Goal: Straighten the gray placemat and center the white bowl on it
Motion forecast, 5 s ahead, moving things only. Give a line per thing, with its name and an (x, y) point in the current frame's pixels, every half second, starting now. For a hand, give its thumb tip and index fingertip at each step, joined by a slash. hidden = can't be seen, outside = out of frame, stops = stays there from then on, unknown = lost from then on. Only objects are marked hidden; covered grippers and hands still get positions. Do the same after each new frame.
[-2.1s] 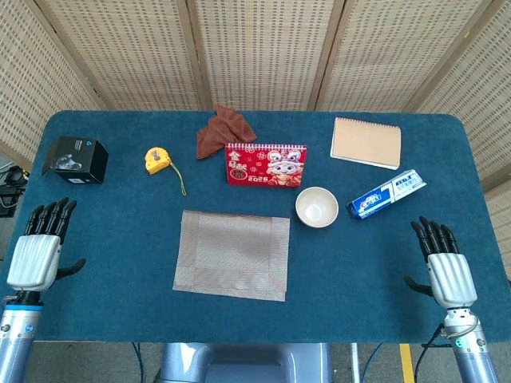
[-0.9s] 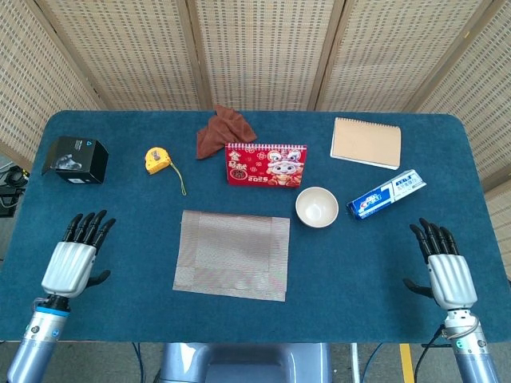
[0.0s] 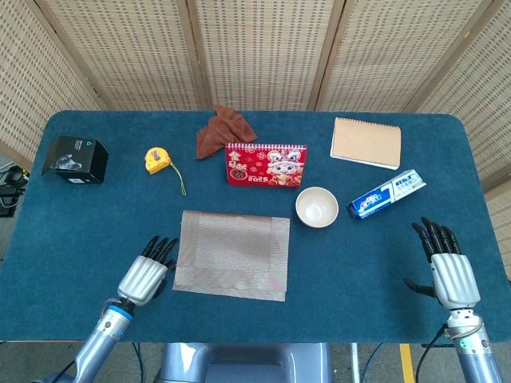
gray woven placemat: (232, 255) (232, 255) (232, 255) (232, 255) (232, 255) (232, 255) (231, 254) (231, 253) (229, 249) (228, 244) (231, 233)
left robot hand: (166, 281)/(173, 268) (174, 280)/(179, 274) (177, 282)/(181, 278) (179, 283)/(182, 280) (178, 284)/(180, 280) (176, 279)/(179, 275) (176, 266)/(178, 262) (181, 234)/(184, 229) (180, 185)/(183, 179) (183, 161)/(185, 155) (179, 157)/(183, 147)
right robot hand: (405, 279)/(414, 224) (405, 279)/(414, 223) (405, 278)/(414, 223) (405, 278)/(414, 223) (405, 278)/(414, 223) (405, 278)/(414, 223) (406, 278)/(416, 223) (410, 276)/(422, 220) (418, 271)/(433, 215) stops

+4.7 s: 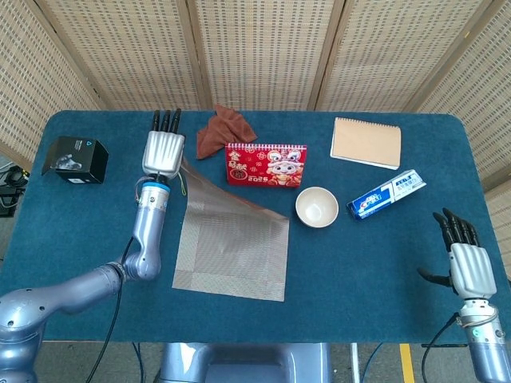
gray woven placemat: (228, 243) (234, 226) stops
left robot hand: (178, 160)/(180, 153) (180, 155)/(184, 144) (176, 157)/(183, 119) (142, 195)/(148, 148) (91, 242)/(88, 192) (58, 269)/(49, 217) (56, 266)/(44, 214) (56, 264)/(45, 212) (58, 264)/(46, 212) stops
right robot hand: (418, 269)/(434, 214) (418, 270)/(434, 214) (417, 271)/(431, 215) (412, 274)/(423, 219) (387, 284)/(389, 231) (349, 296)/(342, 248) (303, 304)/(289, 264) (282, 304)/(267, 267) (278, 301)/(264, 265) (273, 292)/(262, 261) (273, 291)/(266, 270)

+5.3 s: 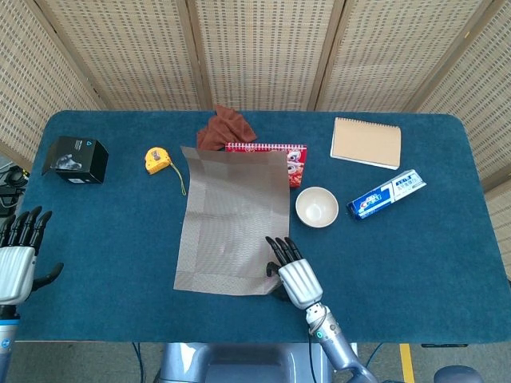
gray woven placemat: (235, 222) (235, 223) (237, 227) (244, 235) (256, 243) (279, 254) (298, 258) (310, 258) (315, 258) stops
white bowl: (317, 207) (317, 207) (317, 207) (317, 207) (319, 206) (325, 201) (327, 199) (329, 198) (332, 204) (330, 205) (335, 203)
left robot hand: (62, 264)/(51, 212) (63, 264)/(52, 212) (62, 263)/(51, 211) (63, 263)/(53, 211) (64, 263)/(55, 212) (66, 264)/(58, 213) (68, 265)/(60, 214) (69, 266)/(62, 214) (69, 266)/(63, 214) (78, 265)/(74, 214) (115, 260)/(121, 212)
right robot hand: (272, 290)/(269, 275) (272, 288)/(271, 276) (281, 288)/(279, 280) (300, 288)/(298, 279) (326, 279)/(324, 270) (360, 268)/(358, 257) (384, 258)/(382, 247) (396, 249)/(394, 239) (405, 242)/(408, 213) (415, 248)/(427, 202) (419, 256)/(436, 207)

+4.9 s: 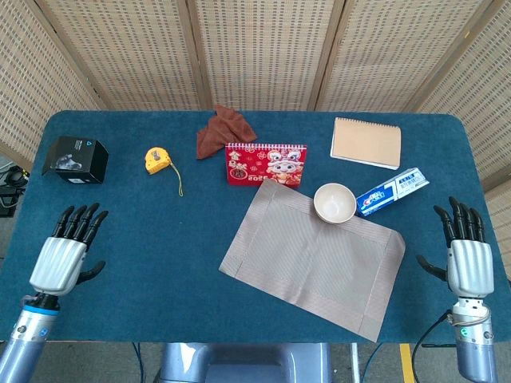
gray woven placemat: (315, 258) (315, 258) (315, 258) (315, 258) (315, 258) (315, 258) (308, 259) (292, 263) (270, 269) (267, 276) (263, 284)
white bowl: (335, 203) (335, 203) (335, 203) (335, 203) (335, 203) (334, 204) (328, 205) (309, 208) (284, 212) (274, 219) (263, 225)
left robot hand: (104, 263)/(107, 212) (159, 252)/(179, 209) (195, 259)/(221, 225) (217, 265)/(241, 240) (228, 263)/(245, 246) (234, 260)/(242, 250) (227, 263)/(234, 252) (209, 269)/(215, 260) (184, 277)/(190, 268) (181, 302)/(189, 292) (180, 319)/(188, 310)
right robot hand: (418, 256)/(435, 207) (420, 255)/(440, 205) (424, 253)/(446, 203) (427, 251)/(451, 201) (427, 251)/(452, 201) (425, 251)/(449, 201) (423, 253)/(446, 203) (418, 257)/(439, 206) (413, 260)/(430, 210) stops

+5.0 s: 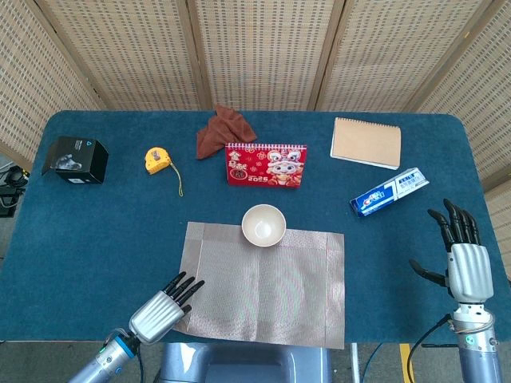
white bowl: (263, 225) (260, 227) (260, 228) (260, 228) (260, 228) (260, 228) (260, 228) (266, 228) (261, 233) (264, 260) (266, 274)
left robot hand: (180, 319)/(188, 310) (180, 326)/(188, 316) (177, 326)/(198, 303) (158, 298)/(179, 259) (187, 252)/(201, 223) (220, 246)/(234, 222) (245, 241)/(255, 229) (251, 240)/(260, 232) (246, 243)/(253, 235) (247, 270)/(254, 262) (248, 284)/(257, 276)
right robot hand: (410, 261)/(429, 211) (410, 261)/(428, 211) (410, 262)/(426, 211) (405, 264)/(420, 215) (407, 263)/(423, 212) (409, 262)/(425, 211) (410, 260)/(428, 210) (411, 259)/(429, 209) (407, 262)/(424, 211) (403, 264)/(418, 214) (402, 265)/(417, 214)

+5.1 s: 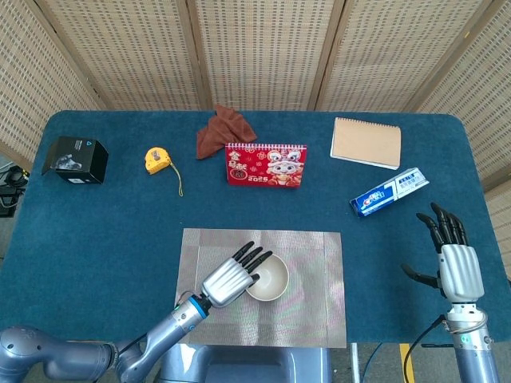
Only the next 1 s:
left robot hand: (248, 286)/(257, 278) (238, 296)/(256, 275) (221, 286)/(245, 254)

